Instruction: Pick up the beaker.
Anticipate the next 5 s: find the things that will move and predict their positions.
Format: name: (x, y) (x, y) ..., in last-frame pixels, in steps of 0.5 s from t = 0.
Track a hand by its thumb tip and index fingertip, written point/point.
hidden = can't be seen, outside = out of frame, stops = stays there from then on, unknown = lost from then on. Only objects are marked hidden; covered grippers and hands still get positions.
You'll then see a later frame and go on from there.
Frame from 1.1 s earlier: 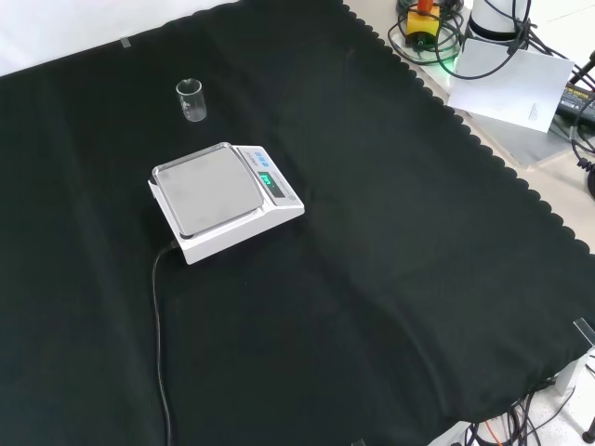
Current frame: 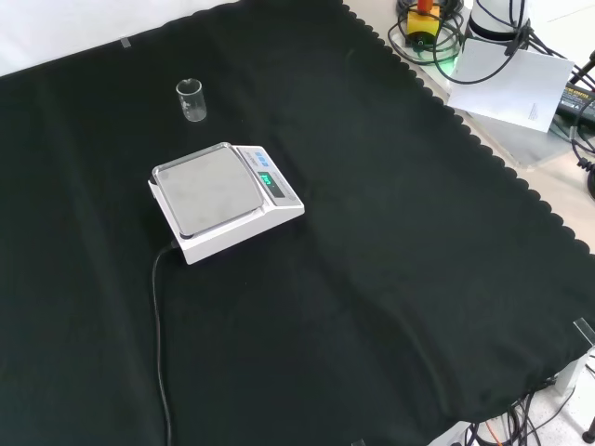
white and black robot hand: outside outside outside (239, 13)/(183, 5) (226, 3)/(173, 0) (213, 44)/(161, 40) (205, 64)/(155, 62) (202, 75)/(155, 77) (204, 80)/(157, 83) (212, 84)/(159, 86) (223, 91)/(151, 88)

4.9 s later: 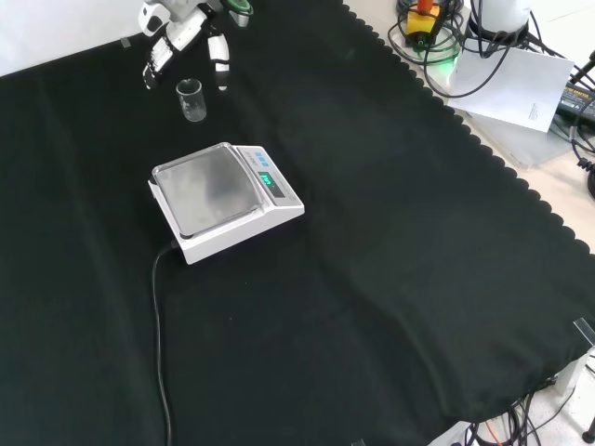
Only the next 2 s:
small glass beaker: (192, 100) (192, 100) (192, 100) (198, 95) (197, 85)
white and black robot hand: (223, 89)/(151, 86) (223, 97)/(154, 97) (217, 101)/(163, 107) (217, 95)/(182, 98) (217, 85)/(181, 88)

